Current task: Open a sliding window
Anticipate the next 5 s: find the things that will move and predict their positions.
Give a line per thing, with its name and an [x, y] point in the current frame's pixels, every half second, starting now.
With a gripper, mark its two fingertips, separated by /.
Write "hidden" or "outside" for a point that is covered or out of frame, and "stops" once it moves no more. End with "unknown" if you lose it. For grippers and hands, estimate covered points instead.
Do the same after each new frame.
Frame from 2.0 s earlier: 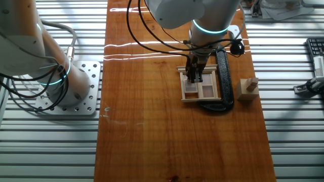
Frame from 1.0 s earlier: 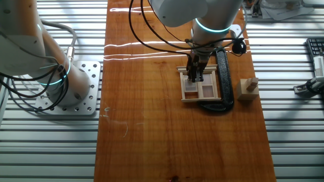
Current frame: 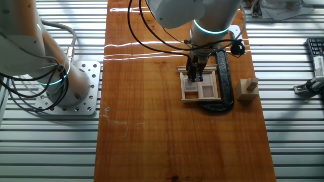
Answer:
gripper: [190, 80]/[190, 80] [190, 79]/[190, 79] [190, 78]/[190, 78] [190, 77]/[190, 77] [191, 76]/[191, 76] [191, 75]/[191, 75] [191, 75]/[191, 75] [192, 76]/[192, 76] [192, 79]/[192, 79] [188, 77]/[188, 77] [188, 72]/[188, 72]

